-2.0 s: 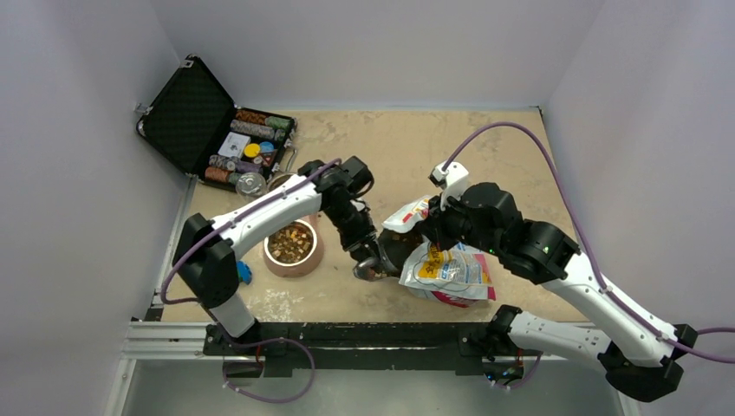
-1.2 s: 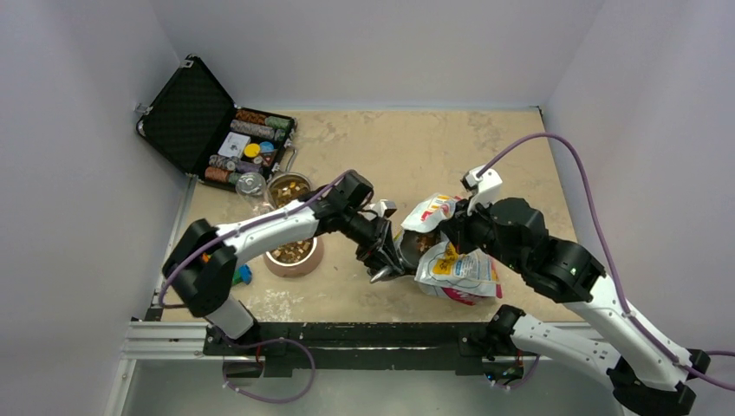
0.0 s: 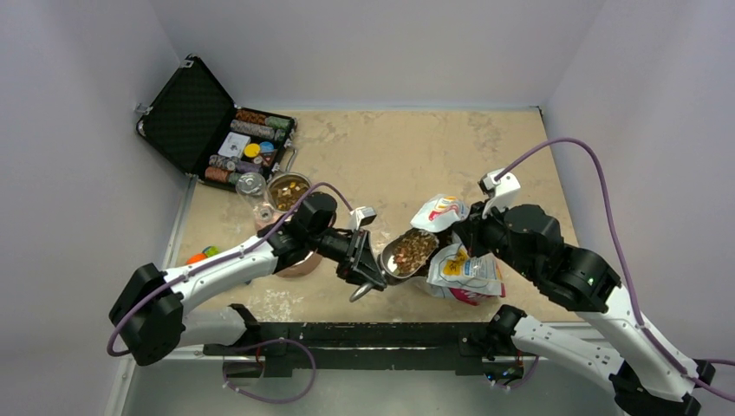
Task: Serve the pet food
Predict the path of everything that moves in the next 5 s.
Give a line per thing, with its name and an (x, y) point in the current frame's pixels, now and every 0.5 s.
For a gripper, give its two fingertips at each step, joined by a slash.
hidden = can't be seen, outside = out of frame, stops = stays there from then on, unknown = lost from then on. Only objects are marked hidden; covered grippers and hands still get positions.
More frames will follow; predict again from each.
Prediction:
metal scoop: (401, 259) (400, 259) (395, 260) (391, 263) (374, 263) (360, 232) (327, 230) (302, 238) (293, 247) stops
robot's left gripper: (383, 287)/(386, 285) (379, 289)/(381, 287) (370, 292)/(372, 290) (368, 290)/(370, 288) (351, 299)/(352, 296) (348, 254)/(349, 251) (329, 250)/(330, 246) (311, 262)/(311, 258) (304, 267)/(304, 263) (304, 260)/(303, 255) (306, 261)/(305, 256)
robot's right gripper: (455, 224)/(455, 224) (459, 222)/(459, 222) (458, 223)/(458, 223) (459, 224)/(459, 224) (461, 225)/(461, 225) (464, 227)/(464, 227) (467, 228)/(467, 228) (464, 228)/(464, 228) (463, 229)/(463, 229) (464, 229)/(464, 229) (469, 231)/(469, 231)

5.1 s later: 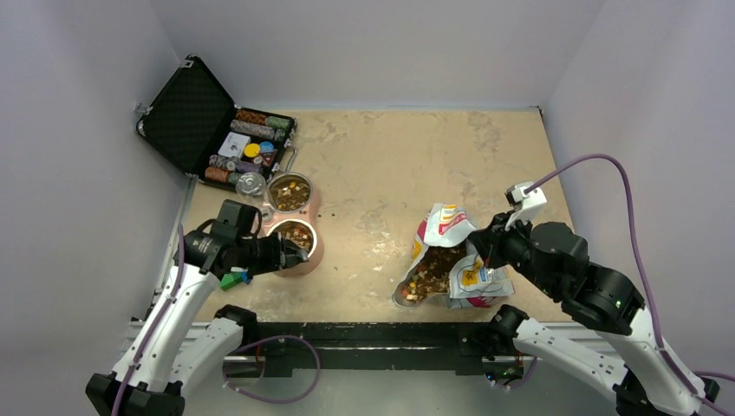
printed pet food bag: (452, 261) (452, 262) (452, 262) (452, 263) (451, 263) (451, 263) (451, 263) (451, 263) (449, 263) (442, 260) (410, 245)
metal scoop: (293, 244) (289, 241) (289, 236) (288, 228) (319, 232) (367, 222) (371, 238) (366, 243) (362, 247) stops
robot's left gripper: (307, 259)/(306, 254) (305, 247)/(305, 242) (308, 239)/(309, 235) (306, 238)/(307, 233) (320, 255)/(322, 250) (367, 245)/(370, 243) (347, 262)/(367, 255) (353, 248)/(377, 255) (403, 261)/(423, 275) (398, 241)/(398, 241) (370, 213)/(370, 213)
robot's right gripper: (469, 232)/(469, 232) (470, 234)/(470, 234) (467, 235)/(467, 235) (464, 234)/(464, 234) (464, 234)/(464, 234) (465, 232)/(465, 232) (467, 234)/(467, 234) (461, 232)/(461, 232) (461, 233)/(461, 233) (447, 247)/(472, 235) (427, 280)/(447, 256)

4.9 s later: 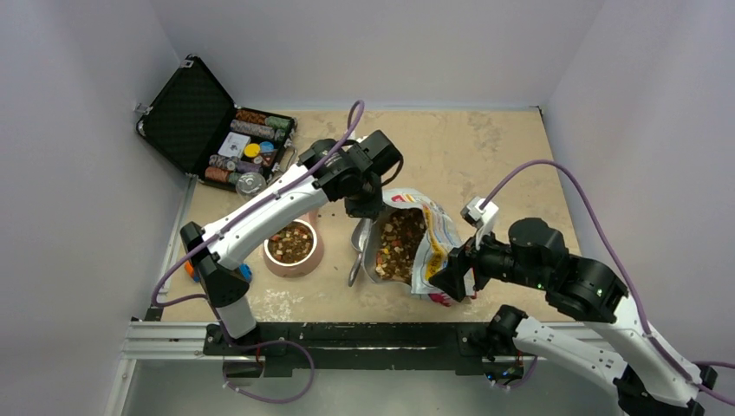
printed pet food bag: (413, 245) (386, 244) (396, 239) (402, 245) (403, 247) (399, 245) (396, 246) (395, 247) (394, 246) (394, 239) (391, 240)
metal scoop: (361, 246) (351, 245) (347, 245) (346, 245) (346, 245) (345, 245) (342, 246) stops
robot's left gripper: (373, 215)/(373, 215) (357, 209)/(357, 209) (355, 198)/(358, 197) (333, 219)/(360, 189) (367, 220)/(386, 198) (362, 205)/(362, 205) (360, 206)/(360, 206) (359, 209)/(359, 209) (358, 207)/(358, 207) (357, 191)/(357, 191) (354, 194)/(354, 192)
robot's right gripper: (429, 279)/(449, 255) (396, 288)/(422, 262) (430, 263)/(430, 263) (436, 270)/(436, 270) (438, 270)/(438, 270) (442, 271)/(442, 271) (364, 257)/(390, 224) (384, 258)/(407, 227) (419, 290)/(436, 264) (440, 259)/(440, 259) (435, 263)/(435, 263)

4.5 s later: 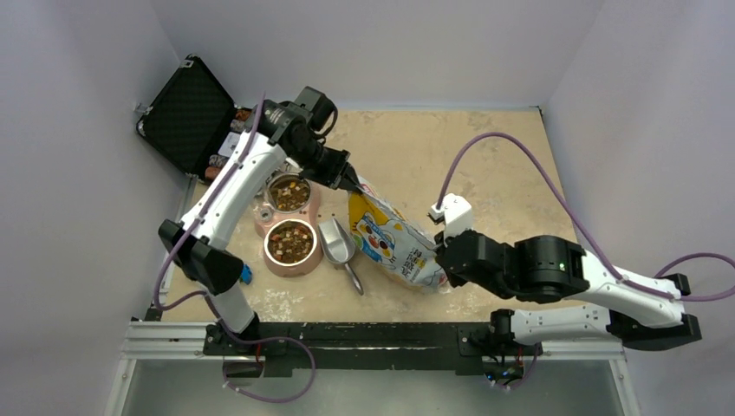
printed pet food bag: (394, 238) (391, 240) (388, 242) (387, 242) (388, 244) (386, 239) (385, 240) (385, 240) (383, 246) (379, 246) (384, 251)
metal scoop: (338, 248) (338, 248) (338, 248) (337, 248) (336, 248) (335, 253) (335, 253) (335, 253) (332, 256) (330, 259) (330, 262)
robot's left gripper: (359, 189)/(359, 189) (349, 194)/(352, 190) (338, 190)/(345, 175) (326, 206)/(337, 186) (355, 214)/(362, 202) (346, 202)/(346, 202) (343, 206)/(343, 206) (342, 207)/(342, 207) (346, 210)/(346, 210) (339, 209)/(339, 208) (353, 246)/(368, 224)
robot's right gripper: (440, 259)/(440, 259) (435, 264)/(435, 264) (435, 266)/(435, 266) (432, 266)/(432, 266) (433, 266)/(433, 266) (431, 263)/(431, 263) (371, 258)/(390, 232) (372, 226)/(373, 225) (385, 241)/(387, 239) (398, 252)/(398, 252) (401, 256)/(401, 256)

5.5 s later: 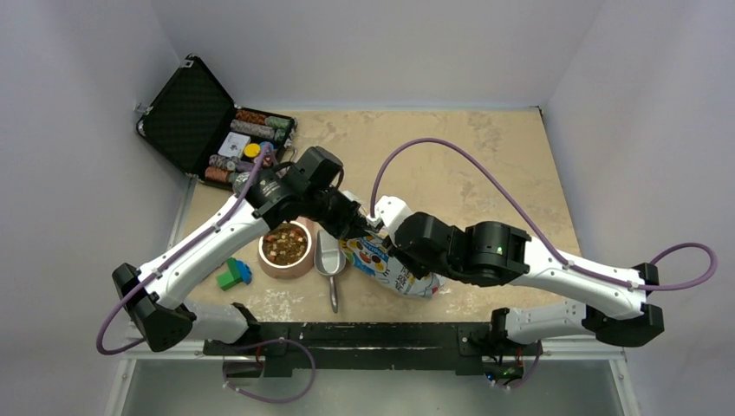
robot's left gripper: (376, 232)/(376, 232) (372, 236)/(372, 236) (371, 233)/(371, 233) (370, 233)/(370, 233) (373, 232)/(373, 232) (368, 232)/(368, 232) (369, 227)/(369, 227) (370, 225)/(370, 225) (375, 232)/(381, 218) (367, 237)/(374, 221) (354, 231)/(355, 228)
robot's right gripper: (400, 257)/(403, 252) (371, 242)/(375, 232) (386, 241)/(386, 241) (396, 245)/(396, 245) (402, 249)/(402, 249) (390, 247)/(400, 231) (392, 238)/(392, 238) (410, 241)/(413, 238) (417, 246)/(418, 244) (396, 247)/(403, 233) (387, 243)/(392, 230)

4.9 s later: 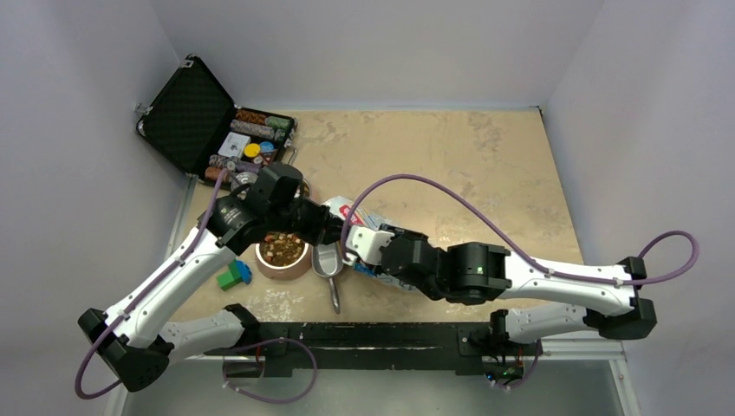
robot's left gripper: (354, 232)/(355, 228) (352, 224)/(352, 224) (351, 231)/(351, 231) (355, 230)/(355, 230) (353, 225)/(353, 225) (345, 219)/(345, 219) (343, 221)/(343, 221) (343, 222)/(343, 222) (346, 222)/(346, 222) (351, 218)/(351, 218) (345, 221)/(345, 221)
robot's right gripper: (389, 244)/(394, 230) (372, 227)/(372, 227) (379, 240)/(379, 240) (407, 249)/(407, 249) (422, 250)/(422, 250) (430, 255)/(445, 231) (353, 250)/(364, 222) (352, 224)/(352, 224) (362, 227)/(362, 227) (367, 232)/(370, 227) (378, 244)/(385, 228)

